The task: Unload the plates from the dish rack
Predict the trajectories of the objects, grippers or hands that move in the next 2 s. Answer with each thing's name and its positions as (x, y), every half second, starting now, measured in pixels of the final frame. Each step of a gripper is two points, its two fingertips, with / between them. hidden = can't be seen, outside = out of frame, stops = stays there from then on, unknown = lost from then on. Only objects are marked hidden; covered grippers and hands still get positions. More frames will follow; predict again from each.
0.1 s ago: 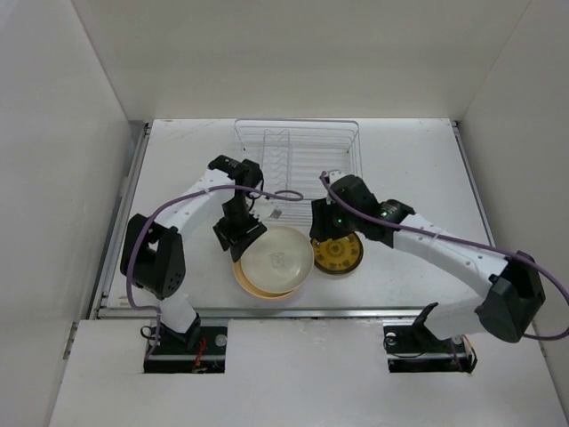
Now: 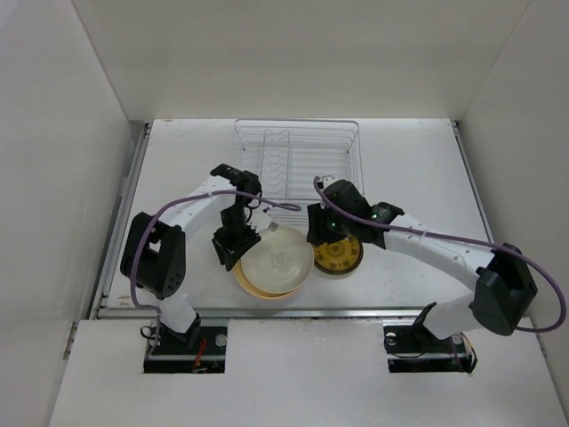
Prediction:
robot's left gripper: (224, 264)/(230, 269) (223, 280)/(226, 283) (228, 274)/(230, 276) (229, 265)/(231, 267) (160, 180)/(176, 183)
robot's right gripper: (308, 238)/(320, 235) (304, 247)/(308, 246) (298, 252)/(309, 248) (299, 245)/(316, 239) (393, 201)/(427, 213)

